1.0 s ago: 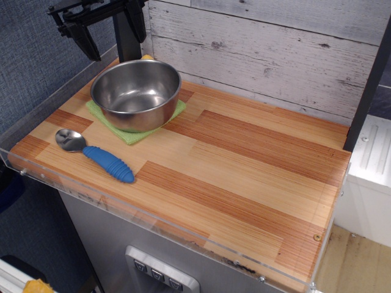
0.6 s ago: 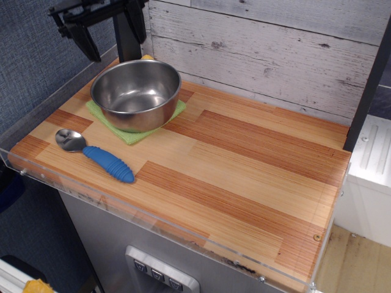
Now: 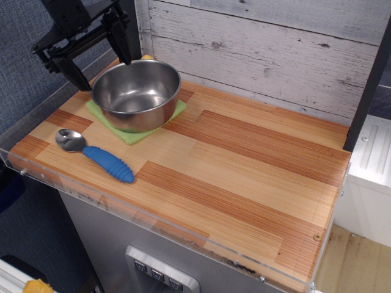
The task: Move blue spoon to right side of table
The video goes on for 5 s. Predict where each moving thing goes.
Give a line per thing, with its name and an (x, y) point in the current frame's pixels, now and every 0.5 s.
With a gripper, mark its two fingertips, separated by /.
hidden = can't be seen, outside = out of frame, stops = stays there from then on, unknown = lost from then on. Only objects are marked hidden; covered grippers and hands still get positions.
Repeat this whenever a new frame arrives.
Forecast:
blue-handled spoon: (96, 155) (96, 155) (96, 155) (96, 155) (96, 155) (95, 157) (90, 166) (83, 139) (82, 82) (135, 42) (203, 46)
black robot gripper: (87, 90)/(128, 63) (70, 122)/(112, 93) (59, 156)/(101, 127) (63, 172)/(101, 145) (71, 175)/(108, 150) (76, 177)/(111, 153) (82, 177)/(101, 164) (73, 151)/(94, 137) (73, 95)/(96, 81) (124, 52)/(149, 44) (191, 53)/(215, 52)

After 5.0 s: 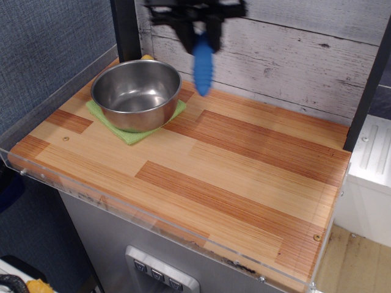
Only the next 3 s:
blue-handled spoon: (203, 46) (251, 86) (269, 135) (271, 149) (273, 155) stops
black robot gripper: (191, 53)/(215, 52) (239, 89)/(263, 91) (257, 135)/(280, 140) (258, 149)/(285, 156) (257, 156)/(291, 163) (245, 147)/(289, 155) (239, 103)/(288, 108)

